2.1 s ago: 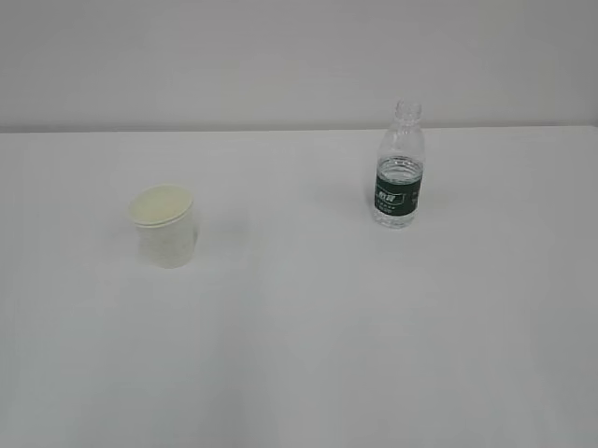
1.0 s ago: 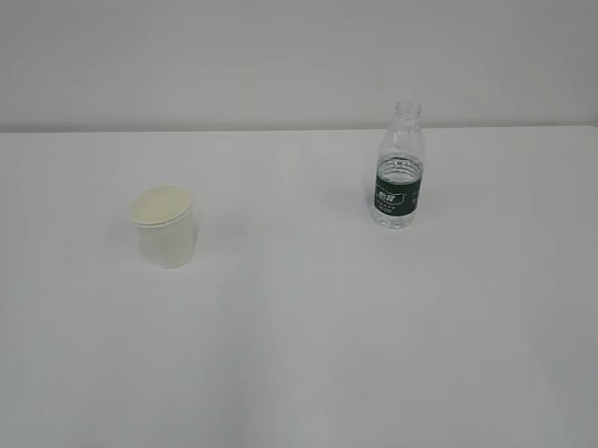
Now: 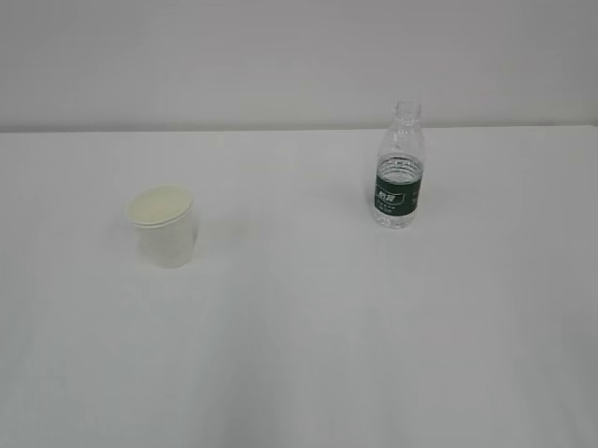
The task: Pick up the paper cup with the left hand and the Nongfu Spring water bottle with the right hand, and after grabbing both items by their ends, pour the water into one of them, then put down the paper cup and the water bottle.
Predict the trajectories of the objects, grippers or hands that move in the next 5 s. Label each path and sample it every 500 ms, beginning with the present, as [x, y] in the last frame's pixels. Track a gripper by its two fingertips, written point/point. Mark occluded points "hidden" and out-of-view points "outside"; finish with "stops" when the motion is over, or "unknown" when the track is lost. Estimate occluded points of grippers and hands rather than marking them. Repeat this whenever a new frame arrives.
robot's left gripper: outside outside outside outside outside/[12, 158] [2, 193]/[46, 192] [54, 215]/[95, 225] [109, 296]/[143, 309] [113, 312]/[146, 326] stops
robot's right gripper: outside outside outside outside [580, 140]/outside [522, 172]/[560, 166] [481, 189]/[516, 182] [453, 239]/[487, 228] [436, 249]/[483, 237] [394, 234]/[442, 222] [391, 216]/[439, 208]

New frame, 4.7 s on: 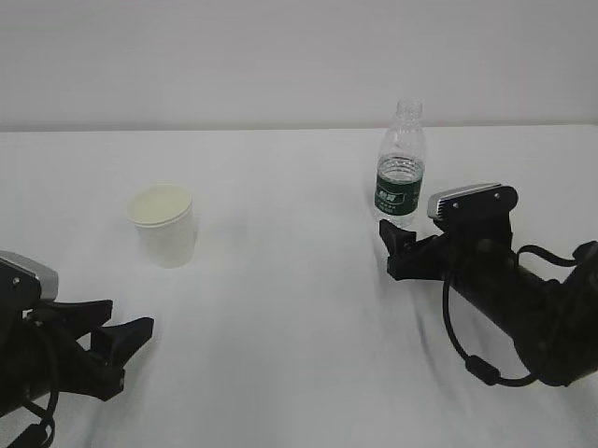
clear water bottle with green label: [399, 168] [399, 168] [399, 168] [399, 168] [400, 168] [401, 167] [403, 166] [403, 168] [410, 171] [421, 174] [432, 179]
robot's right gripper: [387, 229]/[434, 218] [387, 209]/[433, 201] [378, 193]/[423, 187] [374, 194]/[416, 189] [376, 189]/[416, 186] [377, 189]/[415, 186] [380, 188]/[412, 186] [379, 189]/[411, 185] [385, 196]/[418, 192] [393, 197]/[427, 191] [405, 207]/[442, 197]

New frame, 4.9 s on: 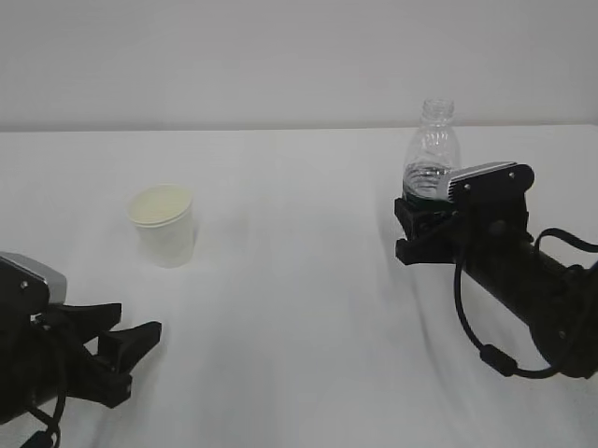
white paper cup: [163, 227] [163, 227] [163, 227] [163, 227] [163, 227] [165, 226] [169, 225] [170, 224] [171, 224] [171, 222] [180, 226]
clear water bottle with green label: [430, 177] [446, 190] [456, 197] stops
robot's left gripper: [122, 315]/[154, 330] [123, 311]/[155, 325] [126, 283]/[164, 297] [137, 274]/[182, 288] [128, 258]/[180, 269] [146, 250]/[195, 259] [155, 242]/[202, 249] [160, 225]/[206, 231] [160, 220]/[204, 224] [164, 220]/[200, 224] [165, 220]/[198, 223]
robot's right gripper: [403, 207]/[439, 198] [424, 211]/[462, 198] [420, 230]/[453, 216] stops

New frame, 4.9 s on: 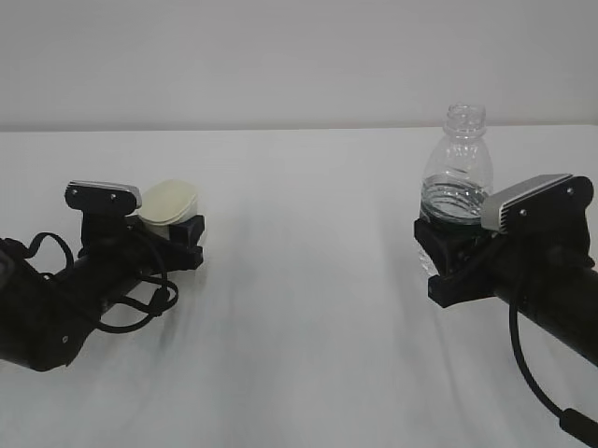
white paper cup: [172, 222] [206, 238] [240, 254] [252, 251] [284, 256] [324, 267] [339, 284] [339, 287] [347, 295] [354, 289] [359, 292]
clear water bottle with green label: [455, 196] [456, 195] [457, 194] [459, 193] [463, 202] [467, 213] [481, 201] [494, 194] [502, 211] [505, 215] [503, 220]
robot's left gripper: [165, 220]/[199, 224] [190, 224]/[221, 233] [240, 247]/[264, 265] [253, 233]/[276, 253] [286, 250]/[303, 274] [344, 266]/[358, 295] [342, 278]/[358, 307] [342, 280]/[357, 310] [352, 289]/[367, 321] [359, 279]/[375, 309] [360, 280]/[376, 310]
robot's right gripper: [421, 227]/[454, 213] [421, 227]/[454, 213] [422, 226]/[455, 213] [424, 225]/[458, 212] [427, 233]/[461, 219] [431, 246]/[465, 230] [443, 229]/[478, 213] [461, 222]/[499, 207] [467, 242]/[504, 221] [479, 242]/[514, 217] [487, 245]/[518, 214]

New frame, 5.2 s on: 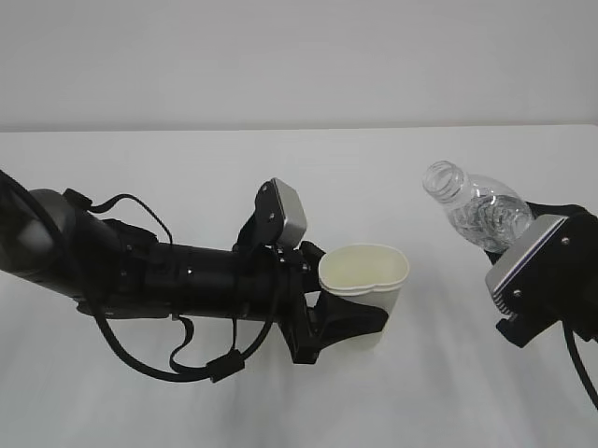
white paper cup: [363, 295] [368, 292] [373, 294] [377, 299] [378, 302] stops
clear water bottle with green label: [501, 222] [497, 221] [494, 221] [491, 223] [489, 225] [486, 226] [482, 230] stops
robot's left gripper: [368, 286]/[384, 317] [376, 278]/[393, 309] [381, 281]/[397, 312] [384, 290]/[399, 322] [386, 289]/[401, 322] stops
robot's right gripper: [489, 244]/[518, 211] [491, 240]/[518, 206] [493, 238]/[518, 202] [495, 236]/[517, 199] [495, 236]/[515, 198] [496, 236]/[514, 198] [493, 236]/[508, 198] [485, 237]/[498, 199] stops

